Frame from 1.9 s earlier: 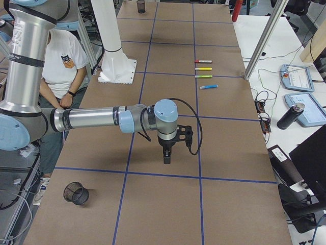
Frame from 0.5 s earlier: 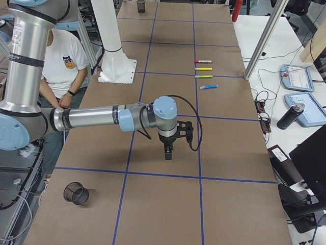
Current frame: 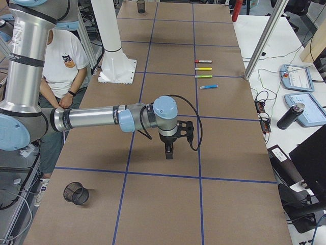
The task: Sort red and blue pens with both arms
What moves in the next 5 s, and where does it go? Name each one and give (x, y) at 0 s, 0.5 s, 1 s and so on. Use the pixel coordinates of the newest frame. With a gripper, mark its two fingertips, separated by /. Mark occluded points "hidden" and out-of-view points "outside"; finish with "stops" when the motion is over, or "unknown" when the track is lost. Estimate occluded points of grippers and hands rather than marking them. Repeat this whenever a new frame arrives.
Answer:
robot's left gripper: outside/(181, 1) outside/(181, 2) outside/(181, 2) (183, 2)/(181, 5) (187, 8)/(185, 12) (188, 13)/(186, 17) (187, 15)/(185, 19) stops
robot's right gripper: (170, 140)/(170, 157) (171, 138)/(172, 155) (178, 128)/(179, 143) (188, 102)/(190, 114) (192, 84)/(193, 94) (200, 78)/(202, 86) (209, 76)/(210, 84) (210, 78)/(211, 85) (208, 83)/(209, 89) (207, 84)/(208, 89) (206, 85)/(207, 89)

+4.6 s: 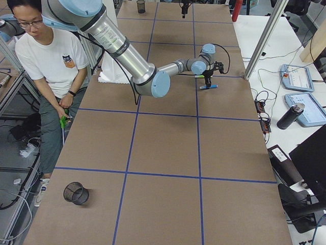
blue pen: (208, 87) (209, 87) (210, 87) (211, 87) (207, 96) (201, 106) (188, 125) (176, 144) (159, 159) (138, 169) (120, 174)
robot's right gripper: (207, 84)/(208, 89) (206, 85)/(207, 89) (206, 87)/(206, 89) (209, 87)/(209, 88) (209, 92)/(209, 94) (198, 106)/(198, 108) (188, 124)/(188, 126) (174, 143)/(174, 145) (157, 163)/(157, 166) (136, 171)/(136, 174) (114, 175)/(114, 178)

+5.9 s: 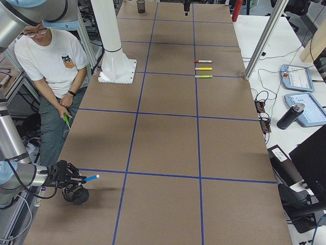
blue pen: (88, 179) (87, 179) (86, 180) (84, 182) (83, 185) (80, 190) stops
robot's left gripper: (189, 14)/(187, 18) (189, 14)/(187, 18) (189, 14)/(187, 17) (189, 14)/(187, 17) (189, 13)/(187, 17) (189, 13)/(187, 17) (189, 13)/(187, 17) (189, 14)/(187, 17) (190, 18)/(189, 22) (195, 28)/(194, 33) (199, 41)/(200, 46)
robot's right gripper: (87, 178)/(86, 182) (86, 178)/(86, 182) (84, 178)/(84, 182) (82, 181)/(82, 184) (81, 184)/(81, 187) (82, 183)/(81, 190) (84, 175)/(82, 193) (109, 164)/(109, 183) (145, 157)/(147, 177) (171, 146)/(173, 166) (193, 132)/(196, 150)

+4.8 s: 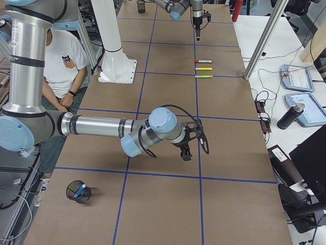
white pen with red cap: (203, 61) (203, 61) (203, 61) (203, 61) (203, 61) (203, 61) (202, 58) (200, 51) (198, 45) (190, 28) (184, 15)
robot's left gripper: (198, 37)/(198, 42) (201, 49)/(202, 54) (202, 55)/(202, 60) (203, 57)/(203, 62) (203, 59)/(203, 63) (203, 60)/(202, 64) (202, 62)/(202, 63) (204, 60)/(204, 61) (198, 48)/(198, 49) (189, 27)/(189, 28) (183, 12)/(183, 13)
robot's right gripper: (187, 137)/(190, 155) (198, 126)/(202, 143) (198, 124)/(202, 141) (198, 123)/(202, 139) (198, 123)/(202, 139) (197, 122)/(202, 139) (197, 122)/(202, 139) (198, 122)/(202, 138) (201, 119)/(205, 135) (202, 116)/(206, 132) (202, 116)/(205, 131)

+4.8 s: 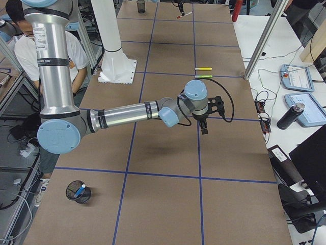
robot's left gripper: (184, 17)/(185, 18) (177, 3)/(177, 4) outside outside outside outside outside outside outside stops

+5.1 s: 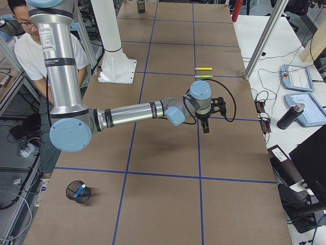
robot's left gripper: outside outside outside (158, 1)/(155, 4) (177, 3)/(176, 5) (192, 9)/(192, 12) (196, 17)/(195, 20) (197, 17)/(195, 21) (196, 9)/(195, 13) (193, 7)/(192, 11) (192, 8)/(191, 12)
robot's right gripper: (203, 116)/(206, 131) (203, 116)/(206, 131) (203, 114)/(206, 129) (203, 113)/(206, 128) (203, 115)/(206, 130) (203, 116)/(206, 131) (202, 118)/(205, 132) (200, 124)/(203, 138) (194, 134)/(197, 149) (190, 137)/(193, 152) (190, 137)/(192, 152)

